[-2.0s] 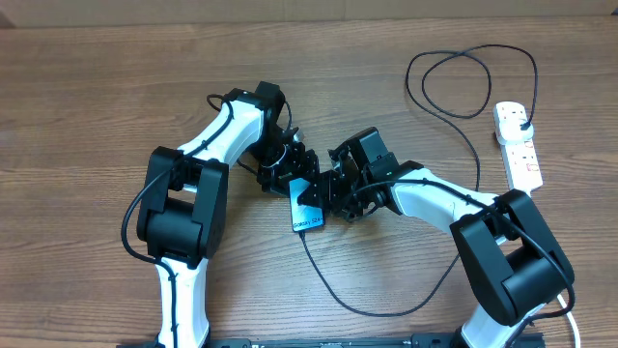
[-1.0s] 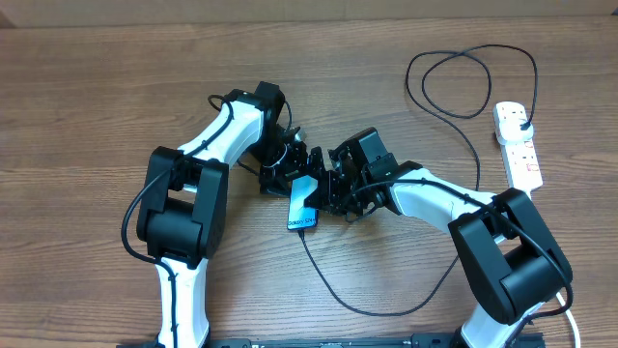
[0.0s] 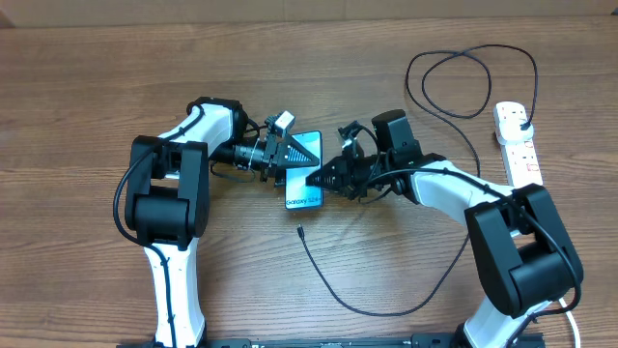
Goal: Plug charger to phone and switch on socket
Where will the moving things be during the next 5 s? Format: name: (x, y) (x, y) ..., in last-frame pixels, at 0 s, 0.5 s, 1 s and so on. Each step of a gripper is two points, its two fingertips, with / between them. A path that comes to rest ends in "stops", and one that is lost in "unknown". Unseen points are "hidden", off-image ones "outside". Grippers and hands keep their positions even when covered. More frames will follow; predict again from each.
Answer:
Galaxy smartphone: (303, 170) (301, 164) (300, 161) (285, 166) (278, 171) (281, 176) stops
robot's left gripper: (315, 175)/(319, 161) (310, 170)/(312, 158) (309, 161)/(309, 161) (296, 173)/(296, 173) (284, 173)/(285, 173) (281, 176)/(285, 176) (276, 177)/(284, 177) (278, 169)/(285, 169) stops
robot's right gripper: (310, 182)/(310, 182) (309, 178)/(309, 178) (308, 172)/(319, 179) (317, 168)/(345, 184) stops

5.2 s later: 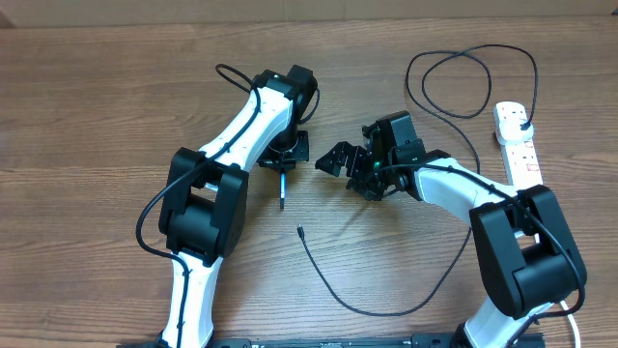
Galaxy smartphone: (283, 177) (278, 167) (272, 158) (275, 159) (277, 154) stops
robot's left gripper: (283, 169)/(284, 169) (276, 145)/(277, 145) (273, 146)/(274, 146) (278, 162)/(279, 162) (281, 147)/(282, 147) stops
robot's right gripper: (319, 167)/(348, 184) (332, 189)/(339, 193) (334, 231)/(334, 231) (341, 244)/(342, 244) (333, 252)/(333, 252) (311, 264)/(316, 260) (309, 257)/(318, 251) (324, 237)/(340, 231) (322, 221)/(339, 216) (321, 216)/(330, 214) (319, 218)/(329, 215)

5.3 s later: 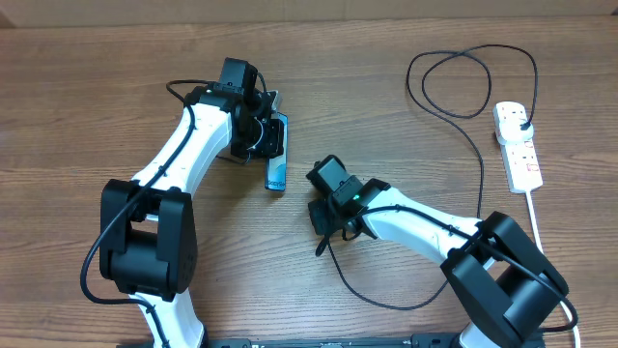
Galaxy smartphone: (276, 152) (275, 151) (274, 150) (273, 150) (279, 129) (272, 108) (278, 112) (288, 120) stops
black charging cable: (478, 152) (478, 152) (478, 152) (478, 152) (482, 147) (473, 149) (470, 150) (469, 150) (469, 150) (467, 150) (463, 145)
robot's left gripper: (280, 151)/(281, 151) (280, 151)/(281, 151) (279, 152)/(280, 152) (277, 149)/(277, 149) (284, 125)/(284, 125) (280, 105)/(281, 105) (287, 109)/(287, 109) (297, 117)/(297, 117) stops
robot's right gripper: (319, 218)/(325, 216) (321, 219)/(321, 219) (321, 219)/(321, 219) (323, 219)/(323, 219) (327, 204)/(327, 204) (298, 213)/(298, 213) (293, 227)/(293, 227) (292, 231)/(292, 231) (292, 231)/(292, 231) (290, 232)/(290, 232) (292, 207)/(292, 207)

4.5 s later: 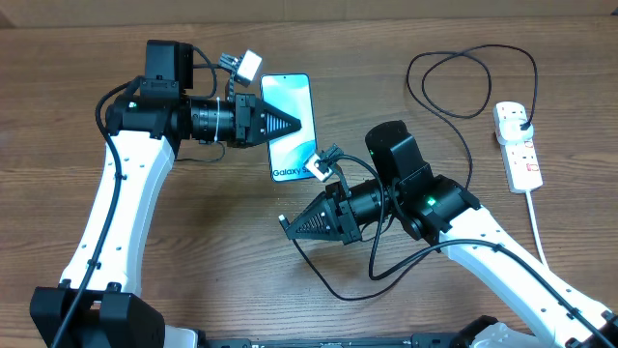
Galaxy smartphone: (290, 128) (290, 123) (286, 120) (286, 115) (289, 112) (297, 117) (295, 115) (295, 112) (294, 111) (293, 108) (292, 102)
robot's left gripper: (298, 124)/(299, 124) (298, 119)/(298, 119) (294, 117)/(294, 116) (294, 105)/(294, 105) (295, 107)/(295, 107) (304, 112)/(304, 112) (304, 112)/(304, 111) (304, 108)/(304, 108) (304, 108)/(304, 108) (302, 107)/(302, 107) (300, 97)/(300, 97)
robot's right gripper: (290, 232)/(290, 232) (292, 207)/(292, 207) (305, 190)/(305, 190) (306, 195)/(306, 195) (305, 192)/(305, 192) (305, 192)/(305, 192) (305, 191)/(305, 191) (305, 190)/(305, 190) (305, 186)/(305, 186) stops

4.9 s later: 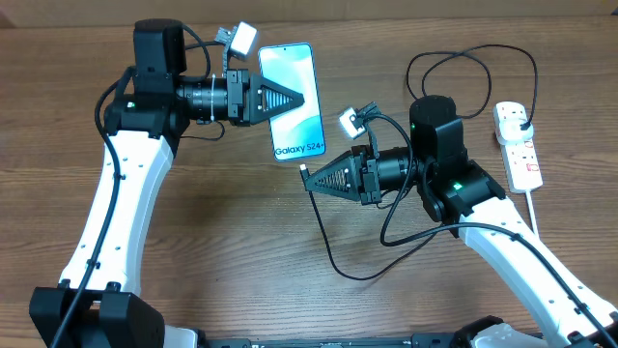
robot's right gripper: (309, 183)/(309, 183) (308, 184)/(308, 184) (308, 182)/(308, 182) (308, 181)/(308, 181) (307, 179)/(307, 179) (308, 179)/(308, 179) (307, 178)/(307, 178) (307, 178)/(307, 178) (307, 176)/(307, 176) (306, 173)/(306, 173) (303, 171)/(303, 171)

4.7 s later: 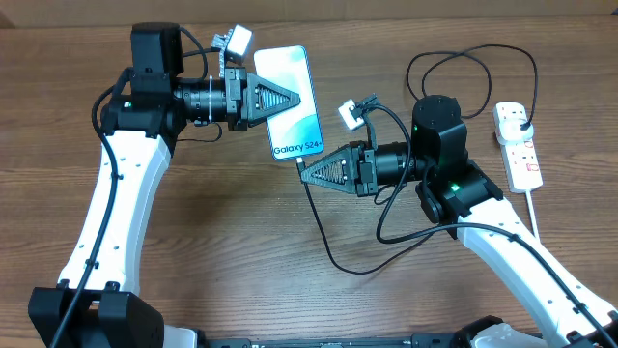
Galaxy smartphone: (289, 102) (286, 101) (284, 100) (283, 105) (270, 127) (250, 140) (248, 147) stops
black charging cable: (460, 141) (460, 141) (460, 141) (463, 142) (488, 144) (493, 144) stops
robot's left gripper: (298, 100)/(298, 100) (294, 98)/(295, 98) (293, 98)/(293, 97) (296, 101)/(296, 101) (273, 124)/(274, 124) (252, 138)/(252, 138) (253, 147)/(253, 147) stops
robot's right gripper: (305, 173)/(305, 173) (302, 170)/(302, 170) (298, 160)/(298, 160) (308, 169)/(308, 169) (369, 206)/(369, 206) (371, 206)/(371, 206) (374, 203)/(374, 203) (376, 213)/(385, 212) (378, 217)/(388, 217) (378, 218)/(385, 218) (377, 216)/(382, 216)

